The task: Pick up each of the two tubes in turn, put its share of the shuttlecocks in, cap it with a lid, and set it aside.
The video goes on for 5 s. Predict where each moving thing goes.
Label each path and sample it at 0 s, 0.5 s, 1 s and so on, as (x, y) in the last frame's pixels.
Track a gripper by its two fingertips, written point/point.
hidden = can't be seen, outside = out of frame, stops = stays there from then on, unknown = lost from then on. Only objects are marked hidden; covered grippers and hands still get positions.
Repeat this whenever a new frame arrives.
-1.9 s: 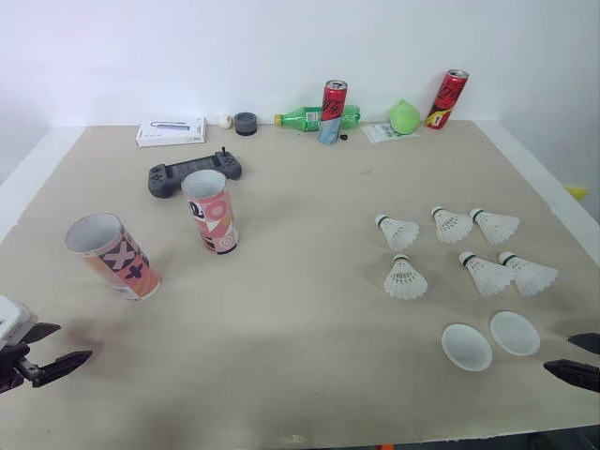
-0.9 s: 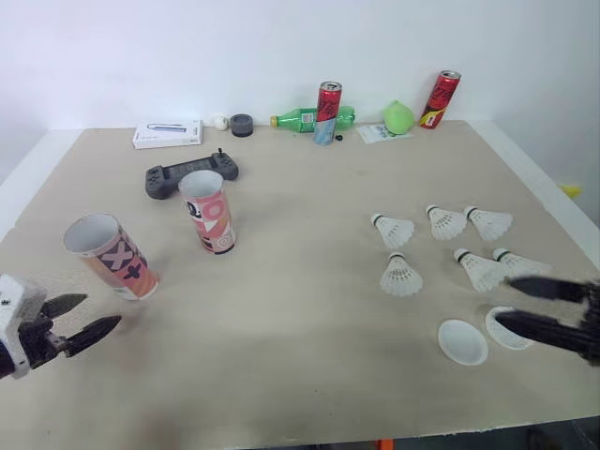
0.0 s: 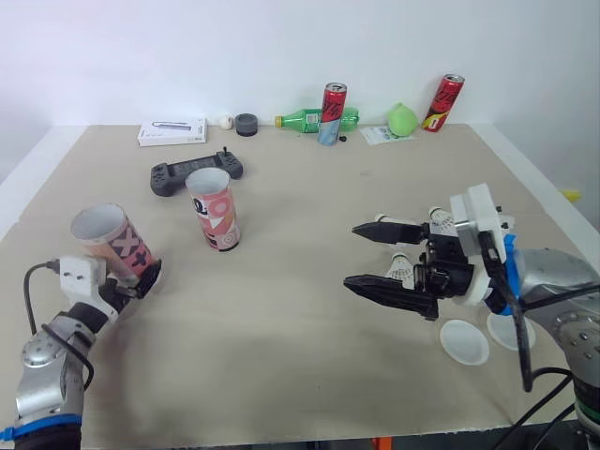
orange-pink tube with X pattern: (114, 246) (114, 242) (186, 267) (221, 285) (225, 282) (231, 275) (236, 273) (240, 272) (247, 268) (253, 264) (257, 263)
pink tube with circle pattern: (214, 210) (211, 210) (207, 210) (207, 210) (211, 208) (213, 207) (218, 206) (222, 205) (225, 205) stops
white shuttlecock: (403, 274) (400, 273) (397, 271) (403, 270) (400, 267) (355, 244) (286, 257) hidden hidden hidden hidden
white shuttlecock: (397, 230) (394, 229) (389, 228) (392, 226) (394, 226) (392, 224) (397, 226) (401, 226) (402, 226) (397, 224) (340, 230)
white shuttlecock: hidden (522, 269) (515, 263) (520, 264) (522, 264) (518, 261) (526, 266) (529, 266) stops
left gripper: (114, 257)/(160, 260) (112, 251)/(156, 254) (175, 281)/(194, 308) (202, 293)/(215, 324) (207, 290)/(219, 320) (211, 283)/(223, 313) (217, 281)/(229, 311) (222, 280)/(234, 309) (230, 276)/(242, 305) (236, 272)/(248, 301) (239, 272)/(251, 301)
right gripper: (343, 282)/(352, 230) (339, 281)/(359, 240) (367, 299)/(408, 284) (357, 271)/(401, 263) (377, 274)/(397, 273) (351, 261)/(360, 257) (294, 277)/(304, 259) (303, 276)/(322, 231) (344, 245)/(370, 225) (376, 225)/(392, 223) (328, 242)/(336, 238)

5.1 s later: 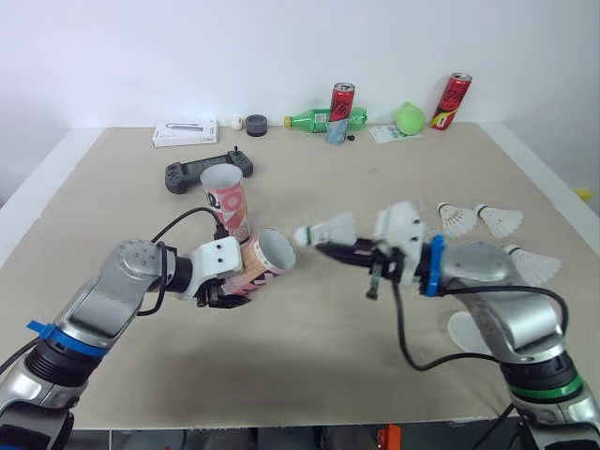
orange-pink tube with X pattern: (258, 263) (264, 262) (268, 264) (269, 265) (269, 265) (267, 265) (272, 262) (272, 262) (274, 263) (277, 264) (294, 259)
pink tube with circle pattern: (227, 204) (233, 203) (237, 206) (237, 206) (237, 206) (237, 206) (244, 204) (244, 204) (246, 204) stops
white shuttlecock: (491, 266) (501, 270) (502, 271) (503, 271) (503, 270) (421, 221) (311, 251) (293, 251) (287, 252) (290, 253) (305, 246)
white shuttlecock: (457, 219) (465, 223) (467, 224) (469, 224) (470, 224) (467, 223) (476, 228) hidden hidden hidden hidden
white shuttlecock: (533, 265) (543, 271) (545, 272) (547, 272) (549, 273) (547, 271) (555, 278) (556, 278) (560, 280) (565, 284) (568, 286)
round white lid: (472, 334) (479, 337) (482, 339) (484, 340) (485, 340) (483, 338) (490, 346) (490, 346) (492, 348) (496, 351) (497, 352)
left gripper: (239, 272)/(251, 301) (246, 271)/(258, 299) (248, 272)/(261, 300) (249, 272)/(262, 300) (249, 273)/(262, 301) (248, 273)/(261, 301) (254, 272)/(266, 300) (254, 272)/(267, 300) (256, 272)/(269, 300) (258, 272)/(271, 299) (278, 268)/(293, 294)
right gripper: (315, 247)/(323, 242) (289, 273)/(299, 237) (425, 269)/(470, 264) (465, 267)/(500, 266) (480, 265)/(494, 262) (405, 230)/(412, 227) (304, 269)/(309, 260) (300, 244)/(302, 234) (296, 236)/(295, 227) (291, 239)/(290, 232) (329, 260)/(324, 247)

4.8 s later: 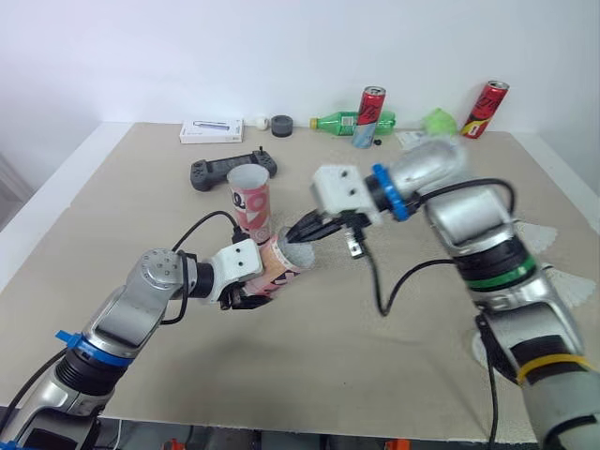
orange-pink tube with X pattern: (278, 264) (316, 251) (354, 238) (350, 245) (346, 252) (341, 259) (342, 257) stops
white shuttlecock: (292, 253) (325, 236) (357, 219) (353, 228) (348, 236) (344, 245) (344, 243) hidden hidden hidden hidden
white shuttlecock: (568, 286) hidden hidden hidden hidden (547, 276) stops
round white lid: (498, 352) (495, 350) (492, 348) (449, 297) (406, 247) (363, 197) (355, 229) (356, 230) (356, 232) (355, 234) (351, 225)
left gripper: (260, 272)/(273, 299) (305, 262)/(322, 287) (350, 252)/(371, 275) (346, 257)/(367, 280) (342, 262)/(362, 285) stops
right gripper: (288, 241)/(286, 235) (391, 289)/(382, 264) (494, 337)/(478, 292) (450, 283)/(441, 251) (405, 230)/(403, 209) (361, 177)/(366, 167) (348, 209)/(349, 201) (349, 211)/(350, 203) (349, 214)/(350, 206) (348, 218)/(349, 210) (344, 206)/(345, 198)

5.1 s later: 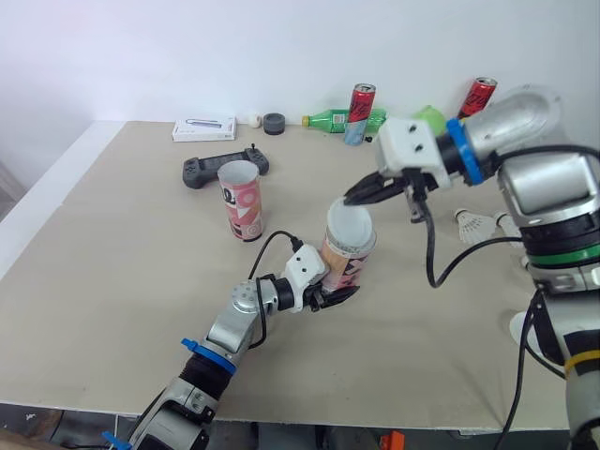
orange-pink tube with X pattern: (346, 256) (348, 256) (350, 257) (353, 257) (353, 257) (352, 257) (352, 257) (347, 257) (337, 256) (327, 256) (310, 245)
pink tube with circle pattern: (242, 202) (242, 202) (242, 202) (242, 202) (242, 202) (242, 202) (242, 202) (239, 203) (233, 202) (227, 202) (223, 202)
white shuttlecock: (474, 226) (476, 227) (477, 227) (478, 228) (478, 227) (476, 226) (475, 228) (472, 228) (465, 225) (459, 222) (456, 220)
white shuttlecock: (548, 276) (550, 277) (550, 277) (551, 277) (552, 277) (549, 277) (549, 277) hidden hidden (532, 269) (532, 269)
round white lid: (350, 222) (356, 227) (357, 231) (359, 235) (359, 235) (357, 234) (357, 236) (352, 237) (341, 235) (331, 233) (312, 220)
left gripper: (340, 264)/(360, 287) (341, 264)/(361, 287) (343, 265)/(363, 288) (345, 266)/(364, 289) (345, 266)/(365, 289) (344, 265)/(364, 287) (345, 266)/(364, 289) (333, 265)/(352, 289) (306, 259)/(324, 289) (278, 254)/(297, 288) (265, 251)/(284, 287)
right gripper: (343, 202)/(344, 195) (349, 207)/(350, 199) (349, 212)/(349, 205) (350, 219)/(349, 212) (351, 225)/(345, 203) (349, 227)/(341, 198) (344, 232)/(343, 226) (340, 248)/(342, 239) (327, 264)/(339, 247) (314, 281)/(337, 255) (297, 279)/(323, 253)

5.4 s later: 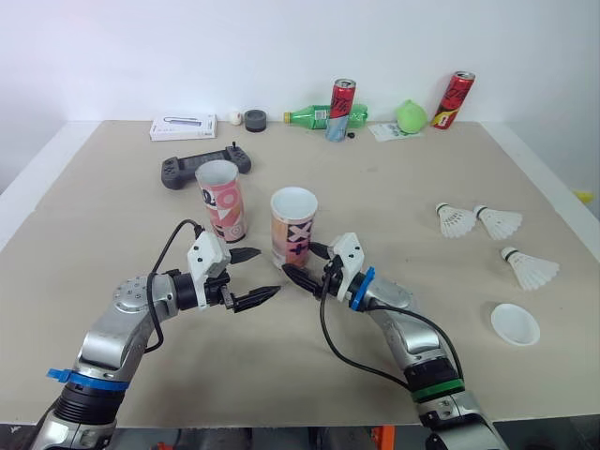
orange-pink tube with X pattern: (292, 230) (282, 223) (277, 223) (287, 224) (400, 196) (566, 177) (579, 231) (592, 286) (594, 303) stops
round white lid: (293, 203) (283, 196) (276, 197) (289, 196) (414, 158) (591, 103) hidden hidden hidden hidden hidden
left gripper: (262, 251)/(281, 287) (262, 252)/(281, 288) (261, 252)/(280, 288) (261, 247)/(283, 281) (309, 233)/(335, 269) (380, 219)/(411, 260) (382, 231)/(411, 272) (383, 242)/(411, 284) (310, 243)/(342, 269) (249, 235)/(285, 249) (236, 219)/(272, 228)
right gripper: (282, 266)/(307, 245) (287, 264)/(303, 247) (267, 253)/(292, 228) (274, 251)/(298, 232) (373, 220)/(404, 209) (526, 195)/(564, 191) (555, 250)/(580, 243) (585, 305)/(596, 294) (449, 289)/(469, 267) (336, 265)/(364, 235) (318, 256)/(346, 225)

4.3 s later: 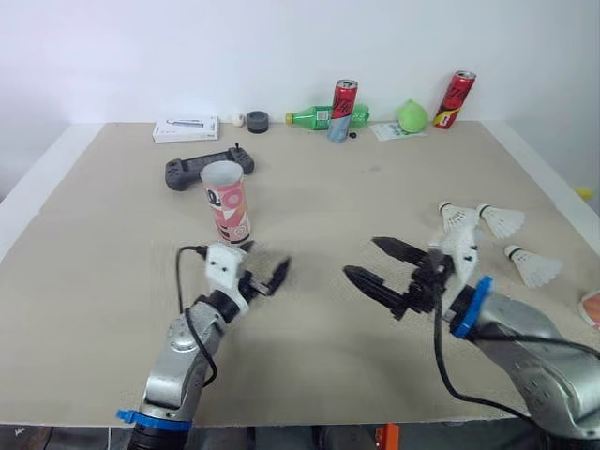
pink tube with circle pattern: (227, 202) (228, 196) (230, 190) (236, 187) (259, 202) (269, 232) (271, 235) (277, 233) (280, 233) stops
white shuttlecock: (458, 218) (458, 218) (458, 218) (456, 218) (451, 216) (446, 212) (416, 206) (320, 220) hidden hidden hidden
left gripper: (254, 241)/(291, 257) (241, 225)/(278, 236) (228, 209)/(264, 215) (223, 196)/(255, 203) (249, 203)/(260, 229) (256, 235)/(261, 261) (259, 239)/(265, 265) (265, 237)/(272, 263) (268, 238)/(276, 265) stops
right gripper: (343, 269)/(371, 239) (325, 260)/(353, 229) (308, 250)/(335, 219) (316, 241)/(346, 215) (409, 229)/(448, 226) (415, 215)/(447, 212) (407, 215)/(417, 211) (317, 237)/(324, 231) (339, 221)/(368, 191) (475, 253)/(514, 244) (498, 262)/(538, 257)

